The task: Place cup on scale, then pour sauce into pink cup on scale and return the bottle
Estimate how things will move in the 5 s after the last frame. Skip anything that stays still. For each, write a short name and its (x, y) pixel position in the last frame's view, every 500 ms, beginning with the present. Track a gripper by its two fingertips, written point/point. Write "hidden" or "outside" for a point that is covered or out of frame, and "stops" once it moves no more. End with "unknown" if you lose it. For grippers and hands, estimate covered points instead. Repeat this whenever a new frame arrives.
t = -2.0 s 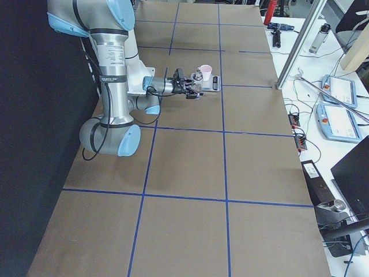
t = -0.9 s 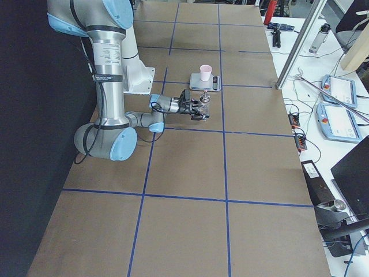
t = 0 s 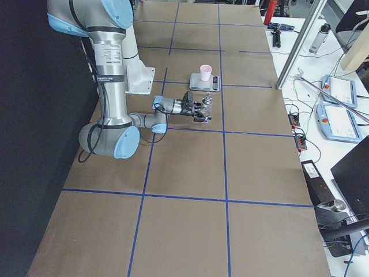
clear glass sauce bottle with metal spout: (206, 108) (206, 108) (206, 110) (206, 113) (206, 113) (206, 114) (206, 115) (205, 115) (205, 115) (203, 115) (202, 115)
black two-finger gripper: (211, 118)/(210, 109) (211, 119)/(210, 109) (211, 121)/(210, 111) (210, 123)/(209, 113) (210, 124)/(209, 113) (210, 124)/(209, 113) (209, 124)/(208, 111) (208, 124)/(206, 109) (205, 122)/(204, 107) (197, 123)/(196, 109) (190, 123)/(188, 110)

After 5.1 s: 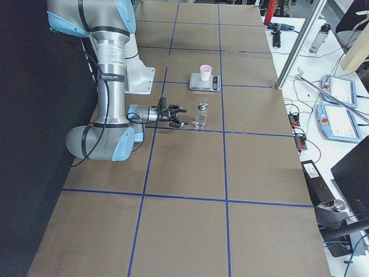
black two-finger gripper: (187, 123)/(186, 111) (187, 131)/(185, 117) (201, 137)/(198, 123) (224, 147)/(221, 137) (250, 159)/(247, 154) (245, 174)/(244, 170) (235, 189)/(234, 184) (223, 202)/(223, 197) (208, 205)/(208, 200) (192, 208)/(192, 203) (191, 208)/(191, 203)

